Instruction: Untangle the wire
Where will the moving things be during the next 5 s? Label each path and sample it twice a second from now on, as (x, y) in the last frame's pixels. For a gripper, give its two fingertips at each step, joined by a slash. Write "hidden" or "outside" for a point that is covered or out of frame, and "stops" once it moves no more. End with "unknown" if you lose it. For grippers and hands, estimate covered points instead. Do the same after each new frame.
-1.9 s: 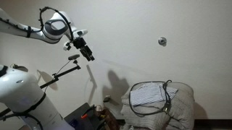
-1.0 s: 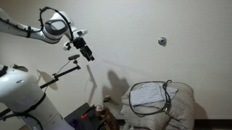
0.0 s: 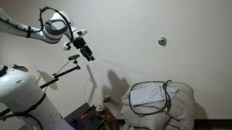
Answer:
gripper: (94, 60)/(90, 61) (94, 60)/(90, 61) (94, 58)/(91, 59) (101, 46)/(98, 48) (111, 40)/(108, 42) (115, 42)/(112, 43) (123, 39)/(121, 43) (133, 41)/(131, 46) (133, 59)/(131, 60) (134, 60)/(131, 61) (138, 75)/(136, 74)

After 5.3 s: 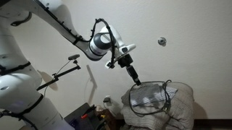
gripper: (140, 84)/(137, 82) (140, 93)/(136, 89) (143, 99)/(139, 95) (149, 116)/(145, 108) (155, 117)/(150, 110) (157, 117)/(152, 110) (157, 116)/(155, 112) (158, 112)/(157, 111) (155, 108)/(155, 107) (145, 105)/(145, 104) (142, 104)/(141, 103)

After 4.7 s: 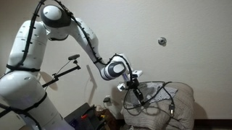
gripper: (144, 104)/(143, 104) (141, 103)/(140, 103) (142, 103)/(142, 103) (144, 100)/(144, 99) (145, 96)/(144, 96) (146, 98)/(145, 97) (143, 101)/(142, 100) (139, 101)/(138, 101) (135, 101)/(134, 101) (136, 106)/(133, 104) (142, 104)/(136, 102)

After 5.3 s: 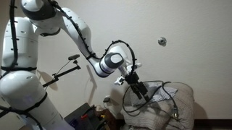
gripper: (148, 100)/(141, 98) (152, 96)/(143, 93) (152, 95)/(143, 93) (155, 93)/(144, 93) (165, 88)/(150, 91) (175, 91)/(157, 95) (179, 93)/(162, 97) (177, 99)/(160, 102) (182, 104)/(165, 106) (189, 106)/(171, 108) (190, 108)/(172, 110)

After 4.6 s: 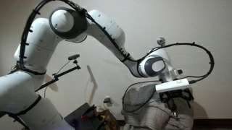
black power cord: (151, 99) (151, 99) (151, 99) (152, 99) (152, 98) (151, 96) (147, 98) (146, 101) stops
gripper: (190, 107)/(171, 109) (190, 109)/(172, 111) (187, 109)/(170, 111) (183, 110)/(174, 111) (183, 107)/(178, 108) (179, 101)/(173, 102) (167, 110)/(162, 112) (159, 121)/(154, 122) (158, 122)/(153, 123) (159, 119)/(151, 121) (164, 110)/(151, 116)

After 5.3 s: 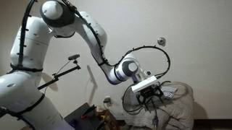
gripper: (162, 103)/(149, 109) (154, 97)/(141, 104) (146, 100)/(134, 106) (143, 105)/(132, 112) (150, 99)/(139, 105) (151, 99)/(139, 104) (151, 104)/(139, 108) (152, 100)/(140, 103) (157, 92)/(145, 94) (158, 95)/(146, 96) (149, 109)/(138, 108)

